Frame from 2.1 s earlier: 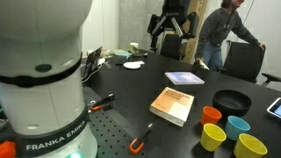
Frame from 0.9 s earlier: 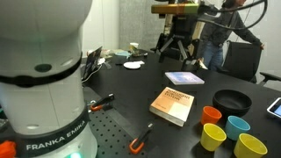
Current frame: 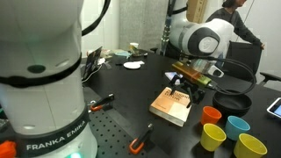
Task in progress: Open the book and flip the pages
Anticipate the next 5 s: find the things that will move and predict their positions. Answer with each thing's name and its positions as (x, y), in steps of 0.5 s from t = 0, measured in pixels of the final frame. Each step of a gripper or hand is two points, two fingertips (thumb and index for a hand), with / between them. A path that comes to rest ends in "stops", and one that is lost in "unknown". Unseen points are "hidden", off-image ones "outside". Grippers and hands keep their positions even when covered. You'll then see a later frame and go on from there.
orange textbook: (172, 106) (172, 106) (172, 106) (172, 106) (172, 105) (172, 105) (172, 105) (171, 103) (168, 100) (165, 101) (162, 102)
gripper: (187, 107)/(172, 95) (193, 121)/(178, 109) (196, 122)/(181, 109) (190, 116)/(177, 103) (188, 114)/(176, 101) (189, 109)/(176, 97) (182, 94)/(170, 84) (171, 80)/(158, 73) (159, 71)/(146, 65) (153, 73)/(141, 63) (165, 92)/(152, 81)

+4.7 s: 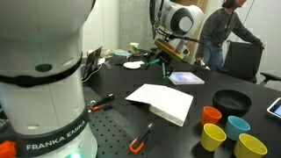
human hand on the right: (261, 46)/(263, 49) (261, 46)/(263, 49) (261, 46)/(263, 49) (261, 46)/(263, 49) (261, 46)/(263, 49) (261, 46)/(263, 49) (261, 46)/(263, 49) (261, 46)/(263, 49) (261, 46)/(263, 49) (262, 46)/(266, 47) (263, 47)/(268, 43)
gripper: (159, 79)/(146, 70) (169, 101)/(155, 90) (180, 115)/(166, 104) (189, 121)/(174, 108) (191, 123)/(177, 109) (186, 119)/(174, 106) (185, 118)/(173, 105) (185, 116)/(173, 103) (180, 114)/(174, 107) (177, 102)/(174, 100) (170, 91)/(167, 89)

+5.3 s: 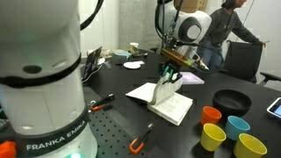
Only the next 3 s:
human hand on the left: (202, 61)/(199, 63) (201, 59)/(198, 61) (201, 56)/(198, 59) (200, 56)/(197, 58) (197, 61)/(194, 63) (204, 70)/(201, 72) outside
human hand on the right: (264, 47)/(269, 41) outside outside outside (262, 56)/(265, 59) (261, 69)/(264, 72) outside
gripper: (163, 85)/(161, 83) (152, 80)/(149, 79) (147, 79)/(139, 78) (142, 82)/(129, 77) (140, 81)/(128, 73) (148, 83)/(135, 75) (155, 81)/(142, 74)

